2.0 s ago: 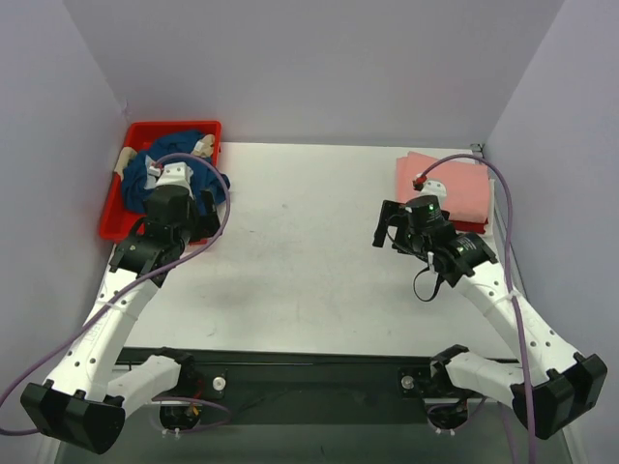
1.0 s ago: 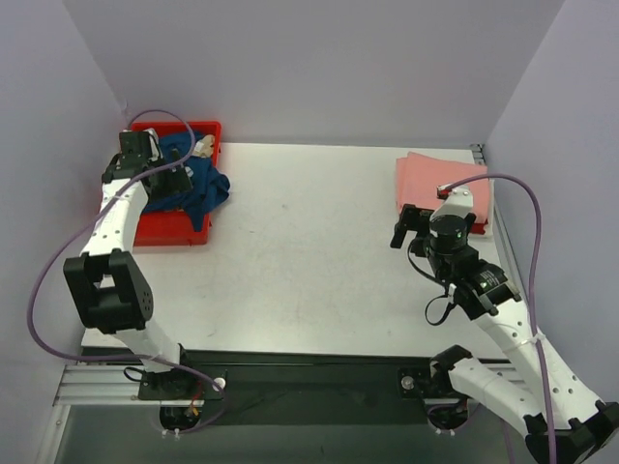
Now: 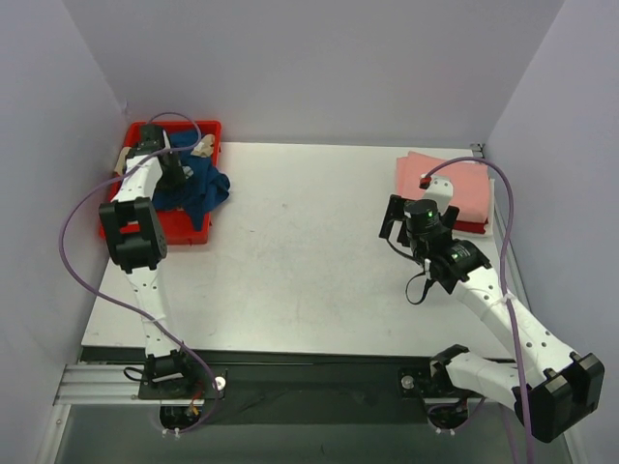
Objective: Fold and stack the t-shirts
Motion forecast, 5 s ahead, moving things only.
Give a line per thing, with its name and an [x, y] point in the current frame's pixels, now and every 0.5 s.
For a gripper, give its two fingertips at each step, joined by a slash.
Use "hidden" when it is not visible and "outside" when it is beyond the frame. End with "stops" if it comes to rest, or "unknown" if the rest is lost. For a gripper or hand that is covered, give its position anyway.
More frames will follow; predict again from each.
blue t-shirt: [179, 178] [181, 177] [201, 169] [241, 150] [277, 186] [312, 237] [313, 239] [313, 239] [313, 238] [310, 234] [310, 253]
robot's left gripper: [168, 190]/[182, 186] [177, 187]/[177, 187] [165, 113]/[165, 113] [223, 72]/[223, 72] [231, 200]/[247, 193] [246, 267]/[263, 264] [236, 279]/[254, 277] [242, 287]/[258, 285] [253, 280]/[253, 280] [204, 209]/[205, 209] [204, 235]/[226, 232]
robot's right gripper: [389, 221]/[428, 228] [387, 219]/[426, 227] [382, 211]/[421, 217] [383, 206]/[422, 212] [383, 220]/[421, 226] [372, 256]/[405, 262] [375, 278]/[394, 283] [371, 282]/[385, 286] [377, 286]/[380, 287] [422, 260]/[425, 261] [419, 286]/[422, 287]

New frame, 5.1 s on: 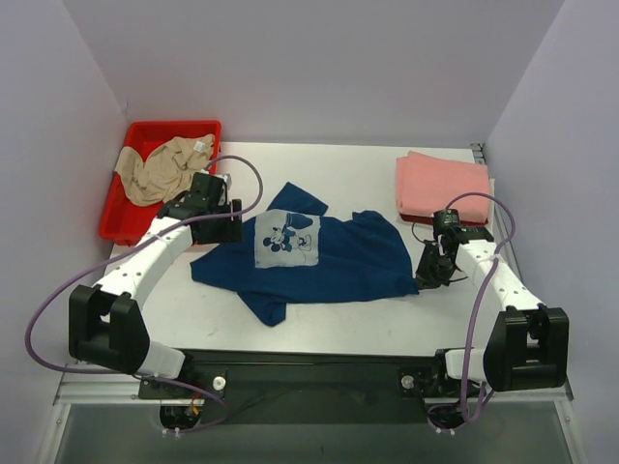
blue t-shirt: [310, 258] [310, 258] [310, 257] [306, 249] [305, 240] [322, 243] [336, 246] stops
robot's left gripper: [219, 240]/[240, 239] [204, 277]/[226, 275] [229, 274]/[231, 274] [220, 241]/[220, 241] [218, 225]/[218, 225] [239, 202]/[260, 203] [235, 248]/[247, 247] [246, 243]/[253, 241] [250, 253]/[256, 251] [254, 256]/[254, 256] [244, 213]/[244, 213]
robot's right gripper: [417, 286]/[420, 287] [415, 281]/[417, 282] [413, 277]/[415, 278] [423, 261]/[425, 262] [447, 253]/[450, 255] [447, 259]/[449, 261] [464, 272]/[467, 273] [462, 275]/[464, 276] [461, 275]/[463, 277] [460, 278]/[462, 280] [462, 254]/[464, 255]

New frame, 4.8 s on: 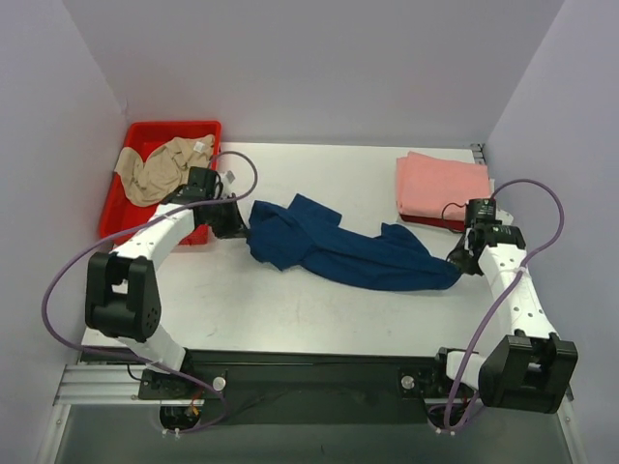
blue t-shirt: [340, 248] [332, 243] [328, 241] [310, 182] [319, 147] [304, 184] [320, 174] [314, 148] [309, 204] [350, 273] [357, 277]
robot's left gripper: [249, 235]/[249, 235] [240, 200]/[240, 200] [227, 185]/[227, 185] [182, 81]/[182, 81] [107, 25]/[107, 25] [198, 35]/[198, 35] [213, 56]/[213, 56] [134, 20]/[134, 20] [175, 12]/[175, 12] [266, 192]/[285, 180] [287, 203]/[310, 198]
robot's right gripper: [460, 268]/[463, 269] [450, 232]/[452, 233] [442, 232]/[445, 233] [452, 140]/[455, 141] [488, 107]/[491, 108] [457, 108]/[460, 109] [451, 119]/[454, 120] [512, 119]/[515, 120] [493, 148]/[496, 149] [420, 211]/[450, 227] [405, 225]/[437, 239]

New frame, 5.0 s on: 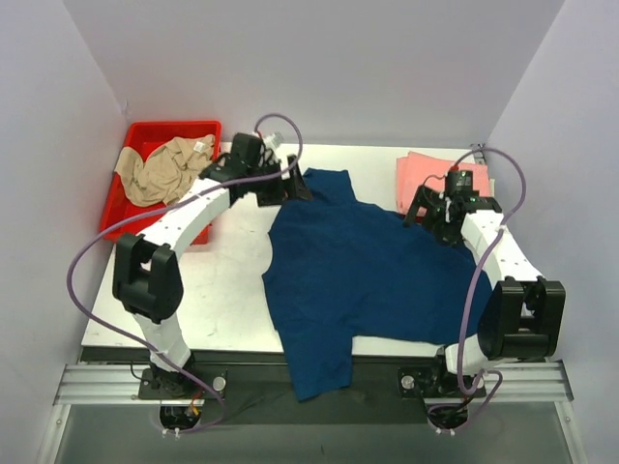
blue t-shirt: [358, 276] [358, 276] [335, 270] [326, 268] [326, 268] [321, 246] [316, 231] [313, 224] stops
robot's left gripper: [287, 203]/[311, 198] [287, 245]/[310, 238] [258, 230]/[280, 221] [247, 219]/[272, 212] [261, 258]/[284, 251] [260, 236]/[282, 228] [249, 203]/[271, 197] [228, 203]/[257, 201] [198, 286]/[219, 277] [209, 293]/[219, 287] [210, 296]/[215, 293]
robot's right gripper: [405, 225]/[437, 240] [390, 249]/[422, 263] [359, 256]/[391, 264] [354, 249]/[386, 256] [364, 278]/[397, 284] [353, 260]/[385, 267] [338, 238]/[368, 247] [334, 228]/[364, 237] [338, 229]/[369, 237] [342, 234]/[373, 242] [344, 237]/[375, 245]

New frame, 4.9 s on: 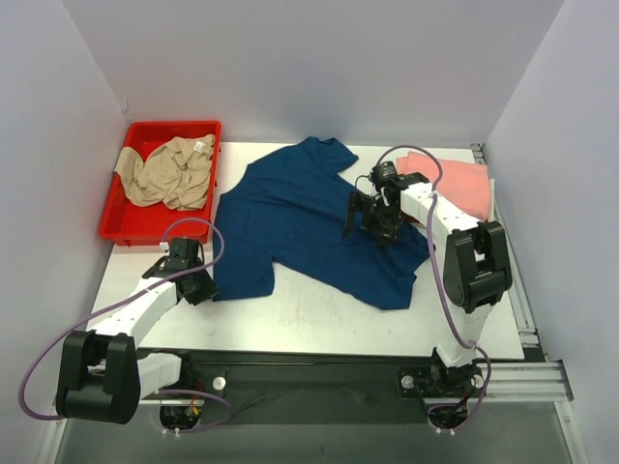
robot's left gripper: [210, 296]/[215, 293] [216, 291]/[216, 291] stops
robot's right gripper: [343, 237]/[375, 245] [356, 251]/[389, 260] [385, 290]/[415, 301] [395, 300]/[398, 301] [397, 279]/[423, 289] [391, 314]/[407, 319] [397, 314]/[403, 316] [410, 292]/[422, 296] [401, 313]/[416, 319] [396, 321]/[410, 326] [399, 324]/[403, 325]

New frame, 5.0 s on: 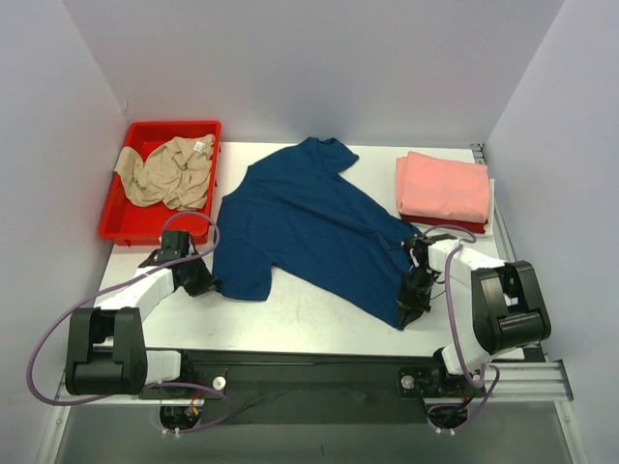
blue t-shirt: [314, 228] [313, 238] [311, 249] [315, 250] [320, 245] [324, 237] [326, 233] stops
robot's left gripper: [216, 287]/[216, 287] [201, 281]/[201, 281] [190, 294]/[190, 294] [201, 270]/[201, 270] [235, 217]/[235, 217] [251, 192]/[251, 192] [251, 176]/[251, 176] [250, 177]/[250, 177] [249, 176]/[249, 176] stops
robot's right gripper: [399, 324]/[403, 325] [399, 335]/[403, 336] [401, 349]/[405, 350] [403, 341]/[407, 343] [406, 321]/[410, 323] [416, 298]/[419, 301] [421, 293]/[424, 296] [422, 288]/[425, 291] stops

